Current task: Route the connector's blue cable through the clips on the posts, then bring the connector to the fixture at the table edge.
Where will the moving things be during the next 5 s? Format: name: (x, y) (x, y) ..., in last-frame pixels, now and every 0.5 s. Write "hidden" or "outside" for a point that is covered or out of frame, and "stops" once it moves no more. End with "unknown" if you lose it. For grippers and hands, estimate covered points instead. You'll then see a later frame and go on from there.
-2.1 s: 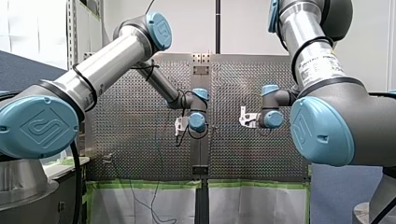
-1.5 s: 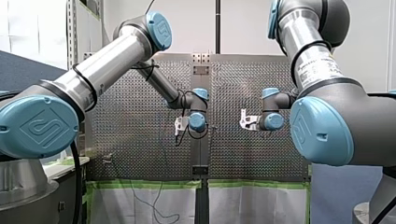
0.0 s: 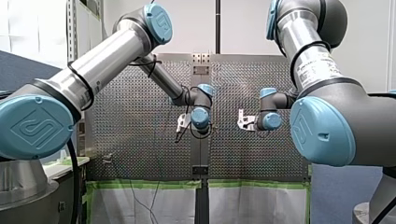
thin blue cable: (158, 162) (158, 162) (158, 162) (158, 162) (158, 162) (158, 162) (158, 162) (158, 161) (160, 159) (163, 155) (165, 150)
robot's left gripper: (204, 130) (208, 124) (212, 130) (213, 130) (213, 130) (214, 130) (205, 118) (198, 112) (190, 109) (182, 106) (171, 104)
robot's right gripper: (249, 125) (248, 126) (248, 126) (248, 126) (248, 127) (248, 127) (248, 127) (249, 129) (257, 123) (269, 111) (288, 93)

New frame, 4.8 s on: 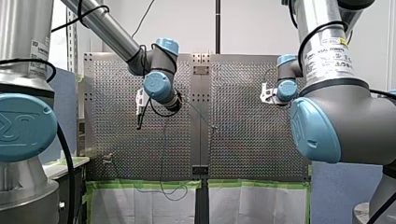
robot's left gripper: (176, 105) (170, 101) (170, 89) stops
robot's right gripper: (281, 101) (292, 83) (293, 76) (298, 88) (299, 89) (298, 89) (297, 96) (295, 94) stops

